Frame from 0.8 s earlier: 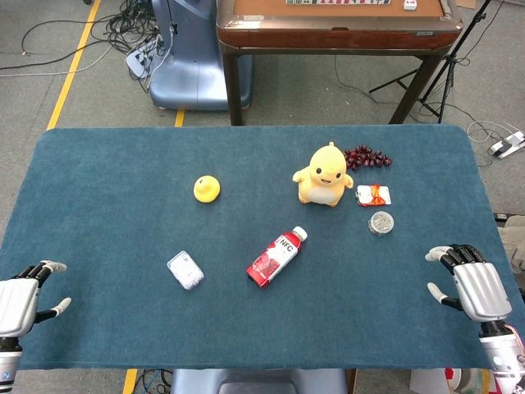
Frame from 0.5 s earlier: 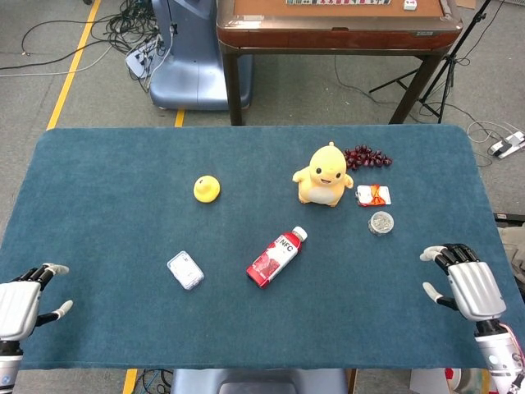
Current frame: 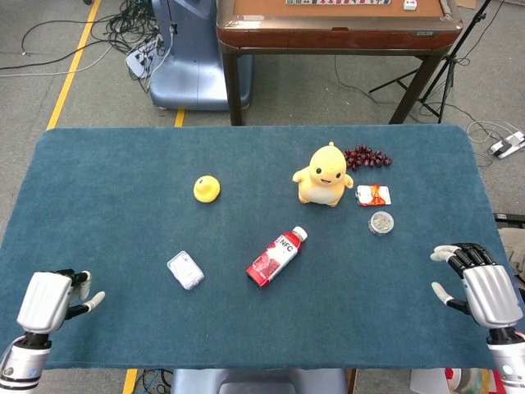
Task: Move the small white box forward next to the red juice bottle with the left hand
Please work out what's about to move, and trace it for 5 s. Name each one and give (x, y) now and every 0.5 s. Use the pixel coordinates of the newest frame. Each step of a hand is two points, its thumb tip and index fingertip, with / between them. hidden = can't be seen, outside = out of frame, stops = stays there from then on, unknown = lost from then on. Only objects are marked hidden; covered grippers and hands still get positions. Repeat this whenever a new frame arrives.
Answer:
small white box: (185, 270) (185, 270) (185, 270) (185, 270) (185, 270) (186, 270) (190, 266) (201, 259) stops
left robot hand: (103, 294)/(84, 295) (137, 279)/(120, 281) (149, 280)/(134, 279) (160, 280)/(148, 277) (169, 281)/(159, 276) (173, 278)/(164, 273) (179, 274)/(172, 268) (192, 266)/(186, 259) (194, 260)/(188, 253) (186, 268)/(181, 261) (189, 266)/(184, 259)
right robot hand: (433, 284)/(431, 257) (441, 283)/(440, 255) stops

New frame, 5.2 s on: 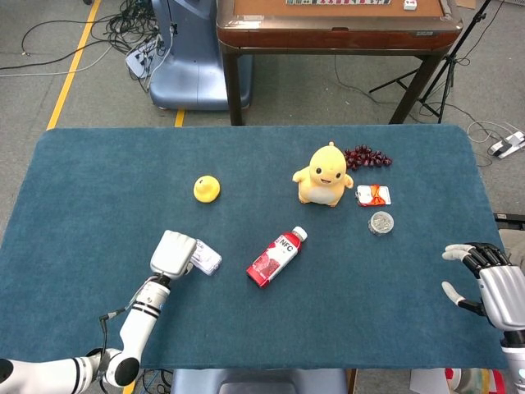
small white box: (203, 257) (210, 256) (217, 252) (222, 249) (227, 244) (233, 237) (235, 230) (238, 226) (244, 223) stops
left robot hand: (192, 264)/(187, 257) (199, 263)/(194, 255) (207, 261)/(202, 252) (213, 258)/(208, 250) (218, 253)/(214, 245) (224, 246)/(221, 238) (226, 238)/(224, 231) (228, 233)/(225, 227) (231, 229)/(228, 224) (193, 234)/(186, 228) (110, 258)/(109, 231)
right robot hand: (444, 283)/(443, 256) (444, 283)/(444, 256) (445, 284)/(445, 256) (446, 283)/(447, 256) (450, 282)/(451, 255) (459, 281)/(461, 253) (462, 280)/(465, 252) (462, 280)/(464, 252) (463, 279)/(467, 251) (460, 277)/(462, 250) (445, 277)/(446, 250)

